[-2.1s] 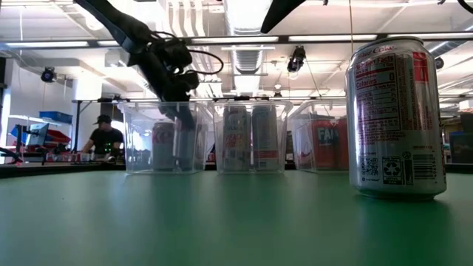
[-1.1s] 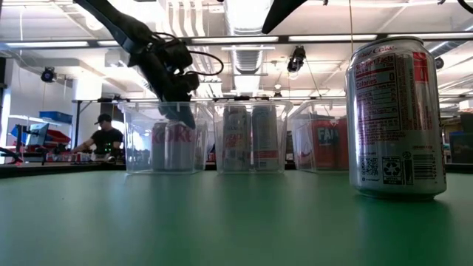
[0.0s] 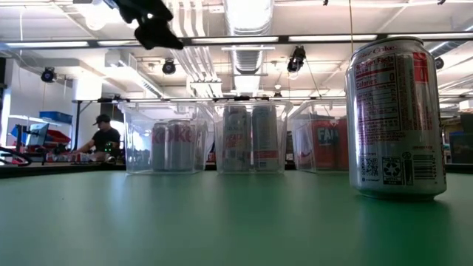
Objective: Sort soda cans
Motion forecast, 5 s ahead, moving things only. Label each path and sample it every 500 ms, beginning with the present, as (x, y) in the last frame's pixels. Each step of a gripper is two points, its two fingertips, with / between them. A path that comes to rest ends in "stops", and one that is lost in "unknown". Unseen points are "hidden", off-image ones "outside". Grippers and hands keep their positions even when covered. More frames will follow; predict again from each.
silver Diet Coke can: (396, 119) (396, 119) (396, 119) (396, 119) (392, 119) (386, 119) (351, 119) (238, 117) (194, 132) stops
left gripper: (173, 18)/(183, 47) (190, 43)/(204, 77) (251, 106)/(256, 133) (333, 131)/(320, 151) (358, 163)/(336, 170) (328, 154)/(312, 166) (274, 139)/(267, 155) (161, 106)/(173, 129) (151, 86)/(163, 117) (160, 79)/(172, 107) (174, 98)/(176, 119)
right gripper: outside outside outside (437, 136)/(412, 125) (407, 128)/(389, 124) (388, 128)/(377, 124) (341, 127)/(346, 121) (221, 125)/(268, 114) (179, 139)/(221, 131) (178, 133)/(218, 131) (187, 85)/(218, 104)

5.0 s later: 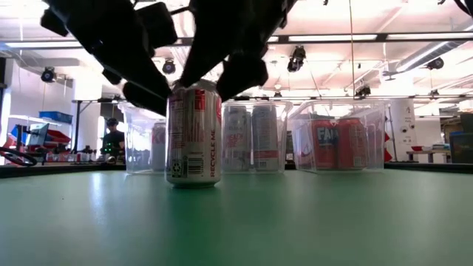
silver Diet Coke can: (194, 133) (198, 133) (199, 133) (197, 133) (195, 134) (189, 133) (174, 60) (152, 84) (154, 115) (156, 129) (157, 134)
left gripper: (171, 97)/(176, 120) (202, 110)/(180, 116) (213, 115)/(180, 116) (207, 106)/(178, 109) (209, 107)/(178, 112) (211, 115)/(178, 112) (188, 44)/(161, 47) (167, 78)/(143, 77) (169, 106)/(146, 102) (171, 123)/(149, 117) (176, 133)/(153, 123)
right gripper: (183, 86)/(216, 104) (225, 69)/(249, 99) (250, 52)/(277, 92) (247, 52)/(278, 93) (245, 48)/(280, 90) (250, 24)/(285, 72) (255, 3)/(282, 43) (243, 4)/(273, 44) (241, 6)/(275, 45) (239, 7)/(275, 46) (239, 11)/(276, 49)

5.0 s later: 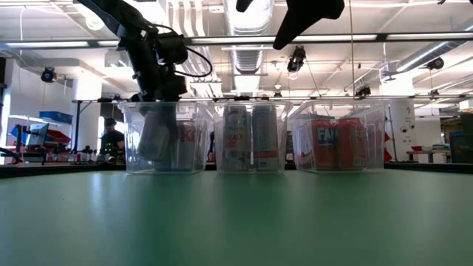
silver Diet Coke can: (157, 134) (158, 135) (160, 135) (160, 136) (159, 146) stops
left gripper: (176, 133)/(153, 123) (177, 131)/(155, 123) (177, 129)/(157, 123) (177, 130)/(157, 124) (180, 130)/(157, 124) (184, 106)/(167, 110) (193, 27)/(183, 45) (196, 6)/(192, 33) (220, 25)/(213, 52) (230, 17)/(226, 43) (179, 6)/(184, 33)
right gripper: (239, 11)/(276, 49) (238, 10)/(275, 48) (236, 8)/(273, 48) (236, 8)/(273, 48) (237, 7)/(275, 48) (234, 1)/(272, 43) outside (273, 0)/(271, 20) (305, 21)/(306, 37) (329, 3)/(327, 25) (378, 12)/(367, 37)

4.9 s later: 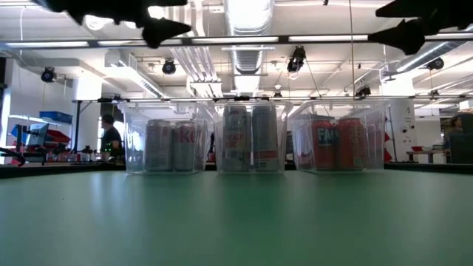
left gripper: (188, 2)/(191, 29) (143, 21)/(153, 49) (130, 23)/(145, 53) (123, 28)/(141, 57) (118, 34)/(140, 61) (101, 27)/(131, 56) (96, 42)/(125, 68) (102, 55)/(127, 78) (110, 67)/(129, 87) (112, 72)/(130, 91) (113, 76)/(131, 94)
right gripper: (375, 13)/(367, 38) (389, 6)/(364, 30) (383, 16)/(361, 39) (381, 31)/(359, 53) (384, 50)/(361, 70) (384, 65)/(360, 80) (381, 67)/(360, 94) stops

